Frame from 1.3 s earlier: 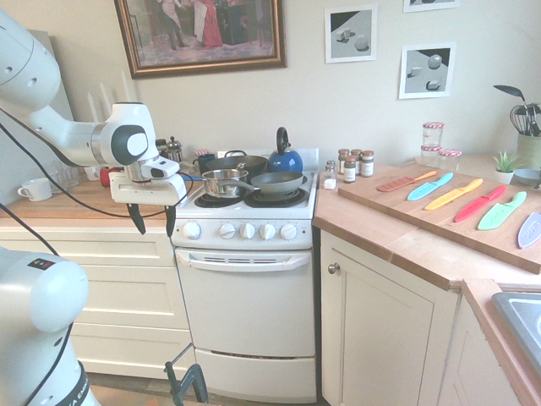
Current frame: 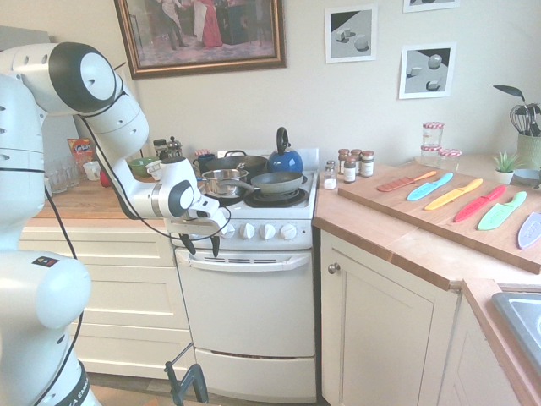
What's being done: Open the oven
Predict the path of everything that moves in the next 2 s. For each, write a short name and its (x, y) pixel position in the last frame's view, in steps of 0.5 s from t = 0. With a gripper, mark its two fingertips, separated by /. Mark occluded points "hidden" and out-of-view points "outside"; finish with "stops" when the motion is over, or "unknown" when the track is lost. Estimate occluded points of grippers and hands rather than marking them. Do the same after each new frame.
white oven door: (249, 303) (249, 303) (248, 304) (243, 320) (240, 332)
robot gripper: (194, 254)/(216, 256) (200, 261)/(220, 263) (217, 266)/(239, 267) (225, 307)/(250, 309) (232, 341)/(259, 343)

